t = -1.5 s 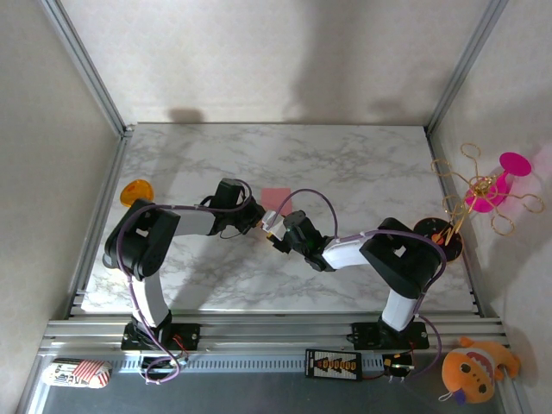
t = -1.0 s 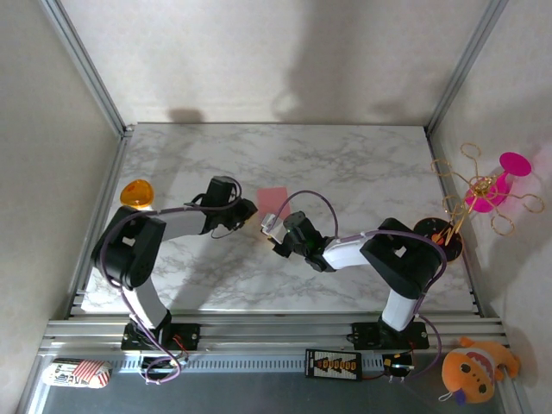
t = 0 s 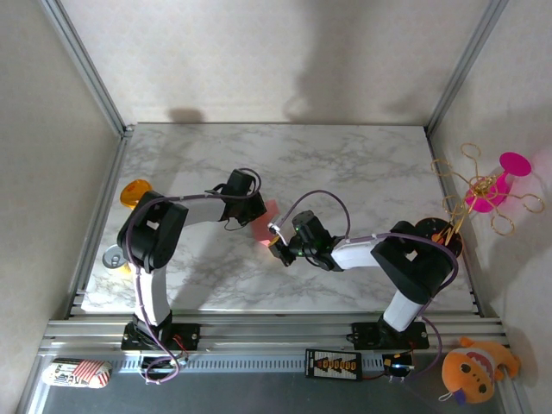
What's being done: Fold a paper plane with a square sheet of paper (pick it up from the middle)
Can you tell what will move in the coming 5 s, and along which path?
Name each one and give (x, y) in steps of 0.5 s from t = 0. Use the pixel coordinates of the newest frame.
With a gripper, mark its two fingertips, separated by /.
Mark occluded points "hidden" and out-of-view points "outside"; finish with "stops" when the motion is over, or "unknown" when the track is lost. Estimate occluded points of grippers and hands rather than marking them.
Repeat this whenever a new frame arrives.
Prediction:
robot's right gripper: (269, 247)/(270, 246) (272, 237)/(273, 236) (275, 235)/(276, 235) stops

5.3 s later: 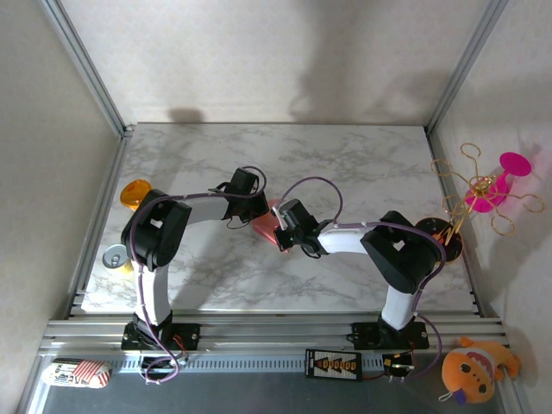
robot's left gripper: (266, 211)/(266, 211) (257, 212)/(261, 209) (267, 223)/(267, 222) (268, 230)/(268, 230) stops

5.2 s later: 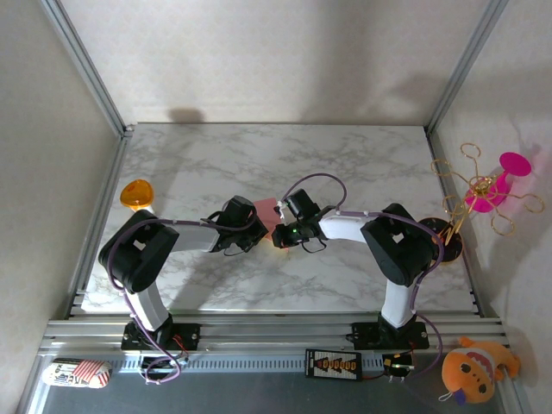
robot's left gripper: (265, 233)/(265, 233) (265, 233)/(265, 233) (266, 233)/(266, 233) (266, 232)/(266, 232) (267, 232)/(267, 232) (275, 228)/(275, 228) (274, 235)/(274, 235) (267, 232)/(267, 232) (237, 221)/(237, 221) (262, 224)/(262, 224) (260, 226)/(260, 226)
robot's right gripper: (274, 242)/(276, 242) (278, 246)/(279, 246) (283, 249)/(285, 249) (284, 240)/(285, 240) (281, 243)/(282, 243) (281, 243)/(282, 243) (282, 243)/(282, 243) (283, 244)/(284, 244) (282, 243)/(283, 243) (282, 243)/(283, 243) (275, 234)/(276, 234)

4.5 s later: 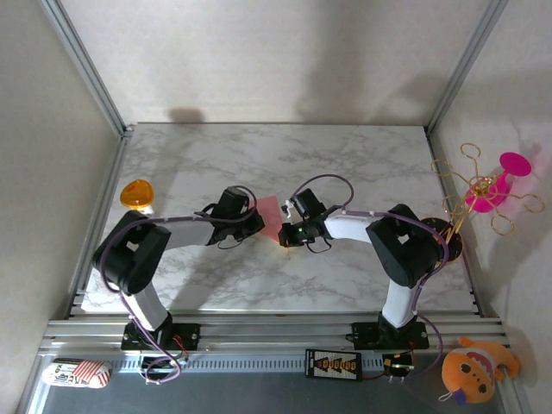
robot's left gripper: (262, 224)/(262, 224) (260, 226)/(260, 226) (260, 225)/(260, 225) (260, 225)/(260, 225) (258, 221)/(263, 218) (246, 223)/(253, 214) (250, 230)/(256, 222) (254, 227)/(257, 223) (257, 222)/(260, 219) (261, 218)/(263, 216) (263, 216)/(263, 216)
robot's right gripper: (282, 243)/(283, 243) (276, 235)/(277, 235) (272, 233)/(272, 233) (283, 243)/(283, 243) (288, 234)/(291, 234) (274, 220)/(278, 220) (275, 222)/(280, 223) (276, 222)/(280, 223) (276, 222)/(280, 223) (274, 221)/(282, 221) (285, 214)/(298, 209)

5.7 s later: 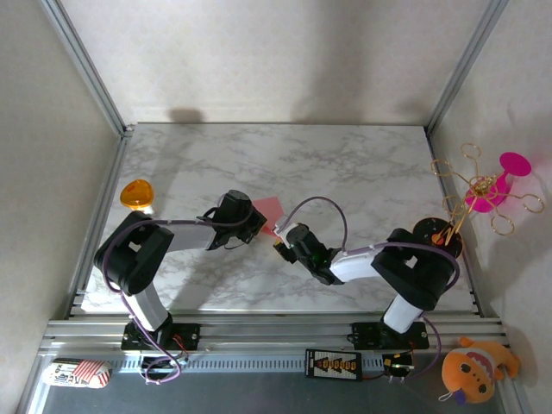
pink paper sheet: (269, 216) (267, 216) (267, 216) (260, 215) (256, 219) (255, 220) (253, 222) stops
robot's left gripper: (265, 222)/(265, 221) (265, 222)/(265, 222) (258, 219)/(262, 213) (245, 222)/(246, 219) (253, 223)/(254, 221) (253, 226)/(254, 224) (253, 227)/(253, 226) (249, 227)/(249, 227) (246, 226)/(246, 225) (245, 229)/(246, 228) (244, 231)/(246, 229)
robot's right gripper: (279, 240)/(292, 230) (279, 236)/(287, 229) (282, 234)/(284, 232) (274, 228)/(276, 227) (270, 228)/(273, 225) (268, 232)/(272, 229) (268, 236)/(269, 234) (267, 236)/(268, 235) (260, 234)/(261, 234) stops

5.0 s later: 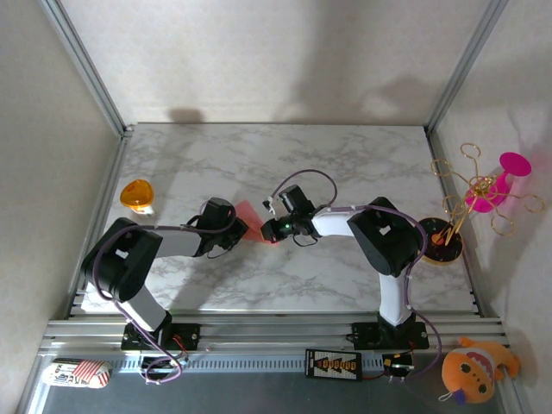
pink paper sheet: (250, 223) (263, 217) (268, 217) stops
robot's left gripper: (244, 231)/(246, 229) (255, 224)/(258, 222) (260, 223)/(262, 221) (260, 223)/(262, 222) (261, 223)/(264, 221) (263, 223)/(267, 220) (264, 224)/(269, 219) (264, 224)/(270, 219) (264, 224)/(270, 218) (264, 220)/(270, 216) (268, 224)/(270, 223)
robot's right gripper: (262, 235)/(263, 234) (275, 232)/(275, 232) (277, 231)/(277, 231) (279, 230)/(279, 230) (278, 233)/(279, 233) (275, 233)/(279, 234) (278, 231)/(282, 231) stops

